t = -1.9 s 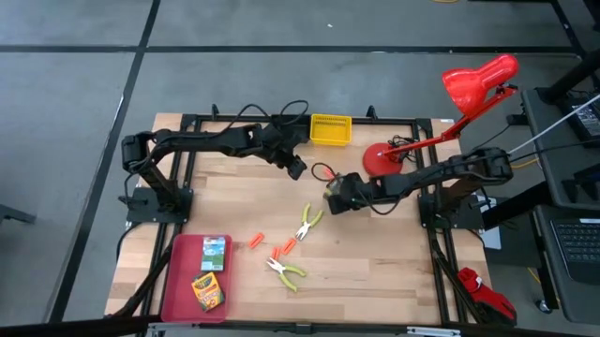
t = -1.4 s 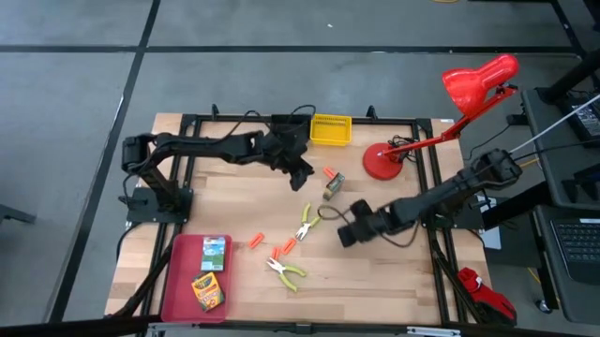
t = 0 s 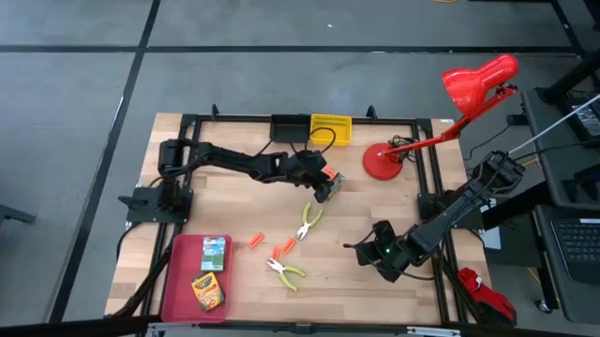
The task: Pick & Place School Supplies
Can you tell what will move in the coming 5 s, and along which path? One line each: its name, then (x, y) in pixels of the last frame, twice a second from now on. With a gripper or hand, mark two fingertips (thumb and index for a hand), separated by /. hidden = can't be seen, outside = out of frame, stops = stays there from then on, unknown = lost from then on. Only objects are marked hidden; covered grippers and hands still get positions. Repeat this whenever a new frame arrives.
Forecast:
green and yellow crayon box: (334, 186) (313, 186) (292, 186) (257, 207) (211, 244) (194, 292) (199, 298) (195, 288) (192, 282) (192, 282) hidden
robot's left gripper: (331, 178)/(335, 184) (336, 175)/(336, 175) (309, 173)/(309, 173) (245, 199)/(245, 199) (216, 240)/(216, 240) (205, 280)/(206, 280) (213, 294)/(214, 294) (207, 254)/(213, 257) (205, 230)/(212, 233) (212, 278)/(215, 280) (208, 291)/(210, 292)
robot's right gripper: (364, 250)/(366, 250) (366, 251)/(368, 250) (363, 249)/(364, 249) (360, 249)/(362, 249) (358, 251)/(360, 251) (357, 253)/(358, 253) (355, 259)/(356, 259) stops

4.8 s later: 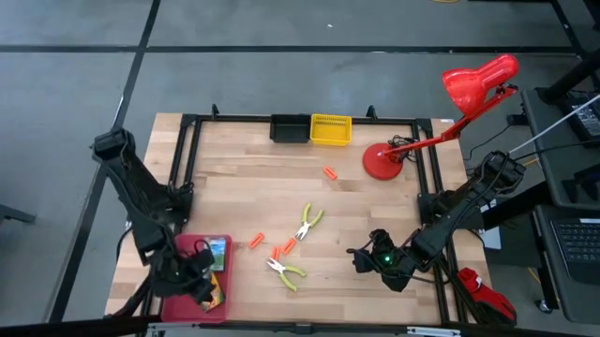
green-handled pliers: (308, 222) (308, 222) (308, 222) (308, 222) (308, 222) (308, 222) (308, 222) (313, 205) (318, 188) (324, 143) (312, 116)
robot's left gripper: (210, 299)/(212, 301) (209, 267)/(210, 268) (211, 227)/(211, 227) (240, 206)/(243, 209) (267, 189)/(271, 193) (295, 191)/(299, 196) (308, 204)/(313, 211) (304, 207)/(308, 212) (314, 187)/(315, 187) (330, 116)/(331, 117) (302, 96)/(303, 96)
robot's right gripper: (354, 262)/(355, 262) (354, 262)/(356, 262) (353, 261)/(355, 261) (346, 238)/(347, 238) (331, 218)/(333, 218) (339, 245)/(341, 244) (345, 255)/(348, 255) (345, 255)/(348, 255) (344, 248)/(346, 248) (340, 237)/(343, 237) (339, 232)/(341, 233)

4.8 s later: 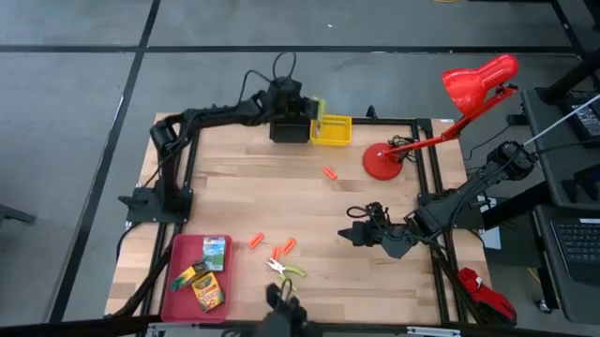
green-handled pliers: (320, 114) (301, 118) (289, 122) (289, 122) (293, 121) (292, 124) hidden (293, 128) (292, 124) hidden hidden
black plastic basket: (290, 128) (290, 128) (288, 129) (287, 127) (289, 126) (290, 134) (290, 139) (287, 137) (288, 136) (292, 138) (283, 143)
human hand: outside outside (261, 307)/(257, 295) (262, 301)/(260, 287) (264, 307)/(260, 294) (266, 320)/(261, 310) outside (249, 330)/(250, 317) (247, 331)/(247, 320) outside outside
robot's left gripper: (315, 101)/(316, 101) (295, 101)/(296, 103) (297, 110)/(298, 112) (296, 100)/(298, 107) (295, 114)/(296, 122) (300, 130)/(300, 133) (291, 145)/(291, 146) (282, 133)/(282, 133) (285, 134)/(285, 134) (289, 141)/(289, 141) (267, 152)/(267, 153)
robot's right gripper: (339, 232)/(341, 232) (339, 230)/(341, 230) (338, 230)/(341, 230) (338, 227)/(340, 228) (338, 226)/(340, 227) (338, 224)/(340, 224) (339, 224)/(341, 224) (339, 222)/(341, 222) stops

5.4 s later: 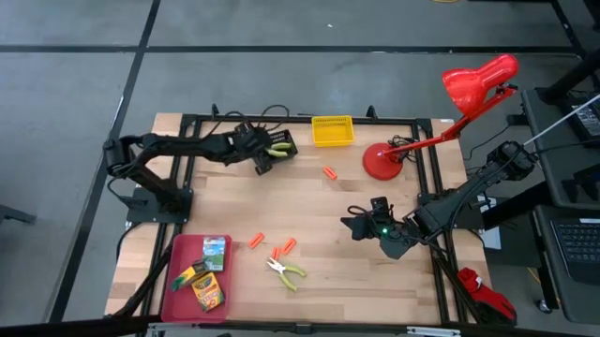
green-handled pliers: (275, 149) (277, 150) (280, 145) (282, 141) (281, 141) (280, 144) (283, 139) (286, 134) stops
black plastic basket: (277, 147) (278, 147) (278, 144) (280, 139) (279, 139) (279, 142) (282, 138) (284, 132) stops
robot's left gripper: (265, 146)/(265, 146) (270, 166)/(270, 166) (269, 159)/(269, 159) (270, 156)/(270, 156) (267, 151)/(267, 151) (270, 155)/(270, 155) (276, 152)/(276, 153) (284, 142)/(284, 142) (287, 145)/(287, 145) (250, 229)/(250, 229) (274, 242)/(271, 250)
robot's right gripper: (342, 219)/(343, 219) (342, 218)/(343, 218) (342, 219)/(343, 219) (342, 219)/(343, 218) (342, 219)/(344, 218) (342, 218)/(344, 218) (342, 219)/(344, 219) (343, 219)/(345, 219) (343, 219)/(345, 219) (345, 228)/(347, 228) (345, 235)/(346, 235)

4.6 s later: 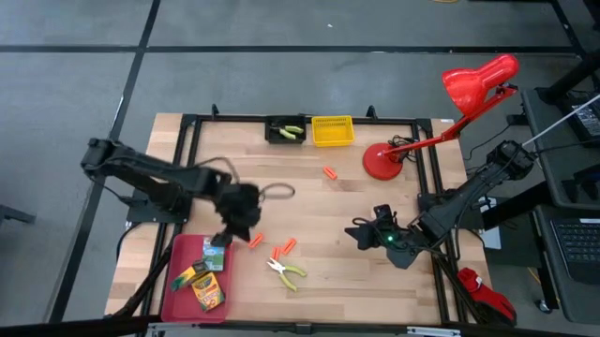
green-handled pliers: (285, 273) (285, 273) (285, 273) (285, 273) (287, 268) (290, 260) (301, 214) (302, 148) (292, 130) (288, 129) (287, 129)
robot's left gripper: (250, 241)/(249, 242) (273, 246)/(269, 255) (276, 258)/(270, 268) (280, 260)/(275, 269) (281, 262)/(278, 268) (282, 255)/(280, 261) (293, 212)/(293, 218) (295, 144)/(297, 150) (282, 128)/(284, 133) (277, 126)/(279, 132) (277, 121)/(280, 128)
robot's right gripper: (346, 230)/(347, 229) (345, 239)/(347, 239) (347, 239)/(348, 239) (347, 241)/(349, 241) (348, 244)/(349, 244) (348, 244)/(349, 244) (347, 240)/(349, 239) (346, 231)/(348, 230) (344, 225)/(346, 225) stops

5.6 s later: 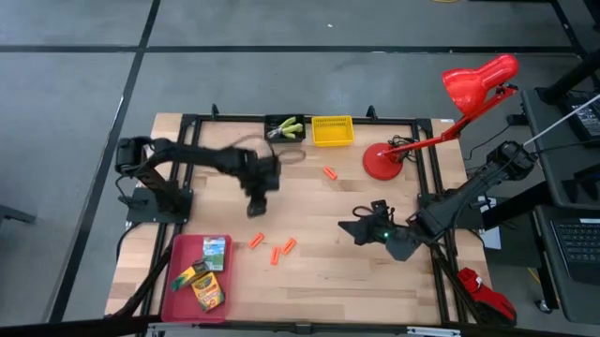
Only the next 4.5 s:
small orange eraser: (255, 241) (255, 241) (255, 241) hidden hidden hidden hidden (295, 189) (311, 158) (327, 132)
robot's left gripper: (265, 202)/(266, 209) (253, 233)/(254, 240) (252, 231)/(256, 237) (254, 231)/(259, 238) (251, 235)/(258, 246) (250, 237)/(257, 244) (257, 234)/(260, 237) (283, 212)/(285, 215) (306, 152)/(308, 154) (329, 132)/(332, 134)
robot's right gripper: (339, 223)/(340, 223) (334, 227)/(335, 227) (333, 227)/(334, 226) (333, 230)/(334, 230) (333, 231)/(334, 230) (333, 231)/(334, 230) (333, 227)/(334, 227) (334, 223)/(335, 222) (335, 215)/(336, 215) (333, 211)/(334, 211)

